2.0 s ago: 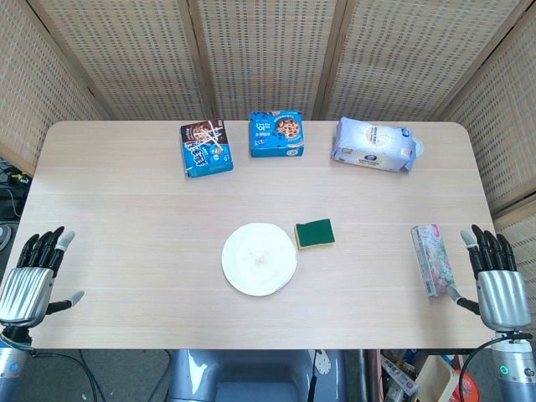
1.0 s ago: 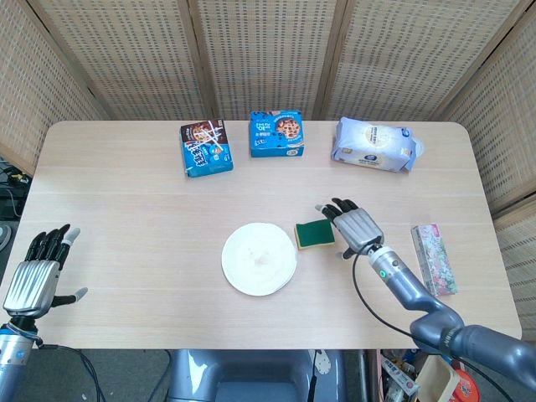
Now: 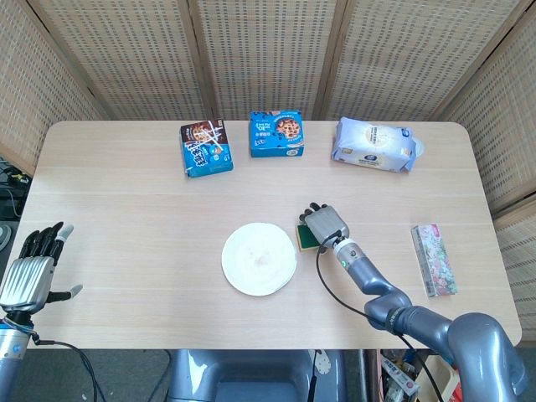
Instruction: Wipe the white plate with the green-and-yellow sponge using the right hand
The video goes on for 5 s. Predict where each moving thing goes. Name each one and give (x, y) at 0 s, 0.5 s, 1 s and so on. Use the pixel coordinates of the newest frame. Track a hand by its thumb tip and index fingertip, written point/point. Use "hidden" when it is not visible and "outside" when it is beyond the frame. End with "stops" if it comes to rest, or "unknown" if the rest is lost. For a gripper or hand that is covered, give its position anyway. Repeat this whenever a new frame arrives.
green-and-yellow sponge: (316, 235) (312, 235) (292, 235) (249, 260) (259, 255) (269, 247) (272, 239) (275, 245) (274, 240) (273, 234) (280, 238)
white plate: (259, 259) (259, 259) (259, 259) (259, 259) (259, 259) (266, 256) (267, 255) stops
right robot hand: (316, 247)/(300, 220) (313, 247)/(299, 224) (295, 246)/(274, 225) (250, 267)/(227, 254) (255, 265)/(238, 250) (262, 257)/(247, 239) (265, 249)/(249, 232) (268, 255)/(255, 239) (267, 250)/(254, 234) (265, 245)/(253, 226) (271, 249)/(260, 232)

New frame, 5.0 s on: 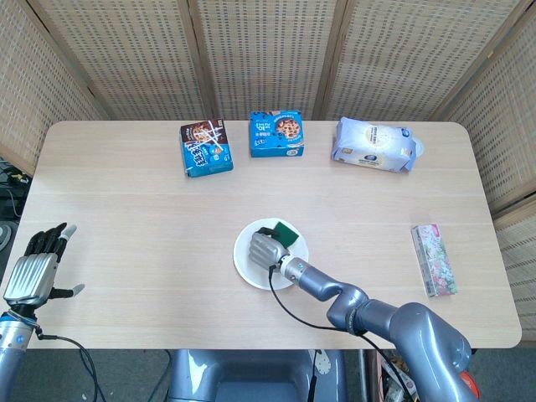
green-and-yellow sponge: (280, 238) (281, 240) (265, 238) (253, 258) (263, 263) (265, 266) (253, 258) (254, 258) (257, 261) (265, 246) (306, 231)
right robot hand: (271, 249)/(260, 232) (272, 250)/(261, 233) (257, 249)/(241, 229) (256, 269)/(240, 247) (265, 271)/(254, 250) (267, 274)/(255, 254) (256, 266)/(245, 245) (257, 265)/(246, 245) (260, 268)/(249, 249) (268, 255)/(257, 234) (308, 242)/(299, 220)

